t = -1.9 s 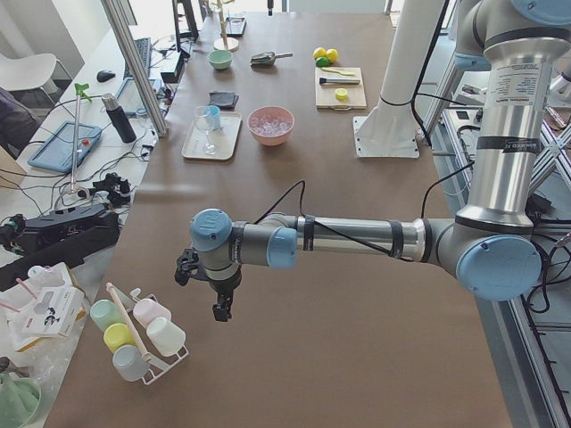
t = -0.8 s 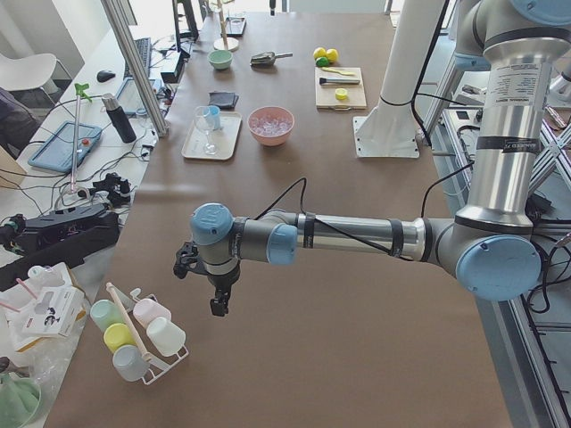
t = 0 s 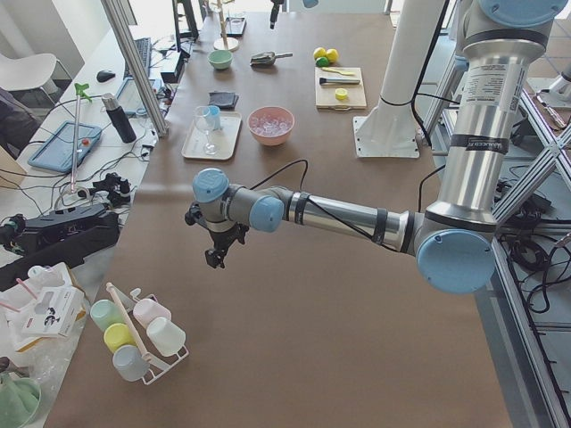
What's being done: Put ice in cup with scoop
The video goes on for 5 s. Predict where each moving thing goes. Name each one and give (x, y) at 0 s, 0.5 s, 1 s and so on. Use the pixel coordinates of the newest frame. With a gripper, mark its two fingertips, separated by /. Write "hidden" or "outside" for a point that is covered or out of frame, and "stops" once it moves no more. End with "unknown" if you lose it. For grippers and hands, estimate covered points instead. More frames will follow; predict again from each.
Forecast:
metal scoop: (267, 59) (267, 59) (267, 59) (267, 58) (268, 58) (261, 51) (252, 43) (244, 35) (252, 42) (261, 50) (266, 63)
left gripper: (211, 267)/(221, 267) (228, 222)/(236, 221) (245, 178)/(251, 176) (253, 165)/(258, 163) (259, 156)/(265, 155) (263, 152)/(269, 151) (266, 148)/(272, 147) (269, 145)/(275, 144) stops
right gripper: (271, 29)/(273, 27) (277, 44)/(278, 41) (282, 59)/(284, 55) (284, 60)/(286, 56) (286, 59)/(288, 56) (281, 49)/(283, 47) (273, 37)/(275, 35) (266, 26)/(269, 24) (267, 28)/(271, 27) (269, 31)/(273, 30) (269, 43)/(274, 43)

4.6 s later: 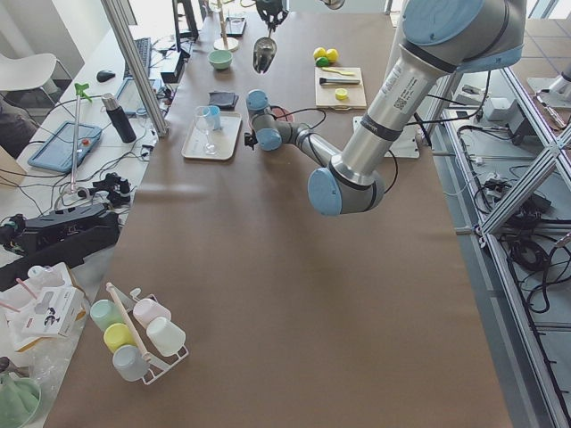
metal scoop: (264, 53) (267, 66) (269, 80) (271, 93) (269, 101) (268, 108) hidden hidden hidden hidden hidden
right gripper: (269, 31)/(274, 31) (269, 47)/(274, 47) (269, 63)/(273, 63) (268, 78)/(273, 78) (267, 85)/(272, 85) (266, 93)/(270, 93) (266, 94)/(271, 94) (267, 95)/(271, 95) (268, 97)/(273, 97) (270, 98)/(274, 99) (271, 100)/(276, 101)

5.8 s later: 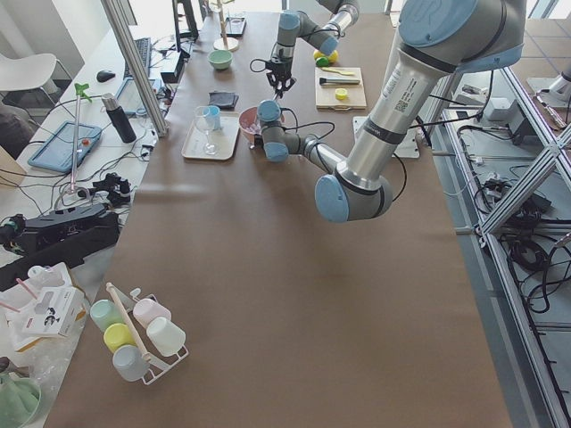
metal scoop: hidden (258, 102) (248, 93) (235, 86) (225, 89) (222, 91) (224, 86) (225, 77) (226, 69) (229, 60) (240, 49)
left gripper: (267, 142)/(272, 136) (267, 142)/(272, 136) (267, 142)/(272, 137) (266, 143)/(271, 138) (264, 145)/(270, 141) (258, 148)/(265, 146) (251, 166)/(256, 162) (239, 211)/(245, 208) (228, 255)/(235, 253) (220, 289)/(227, 288) (221, 293)/(228, 292)
right gripper: (277, 96)/(282, 97) (274, 90)/(279, 90) (265, 80)/(269, 81) (254, 73)/(258, 75) (244, 77)/(248, 78) (241, 77)/(244, 79) (242, 70)/(245, 71) (242, 61)/(246, 61) (243, 51)/(247, 52) (247, 43)/(250, 44) (258, 37)/(261, 36)

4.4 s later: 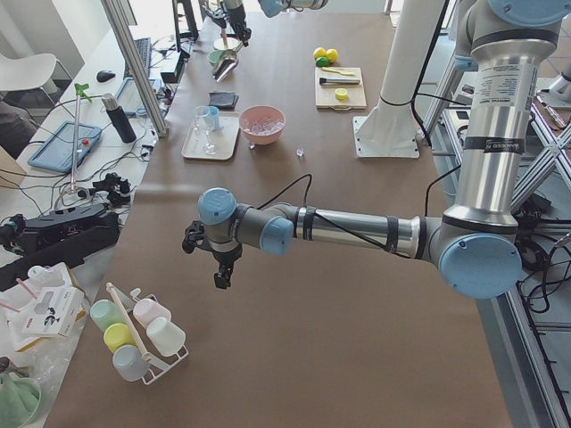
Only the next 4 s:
metal scoop: (227, 62) (238, 51) (249, 40) (259, 31) (263, 37) (267, 42) stops
left gripper: (219, 288)/(227, 287) (220, 292)/(228, 291) (221, 295)/(229, 295) (222, 299)/(230, 299) (224, 304)/(232, 303) (225, 309)/(234, 308) stops
right gripper: (244, 45)/(247, 45) (255, 38)/(258, 38) (267, 32)/(269, 31) (278, 26)/(279, 25) (280, 31)/(282, 29) (282, 36)/(284, 34) (284, 35)/(286, 32) (286, 25)/(287, 23) (286, 18)/(288, 16)

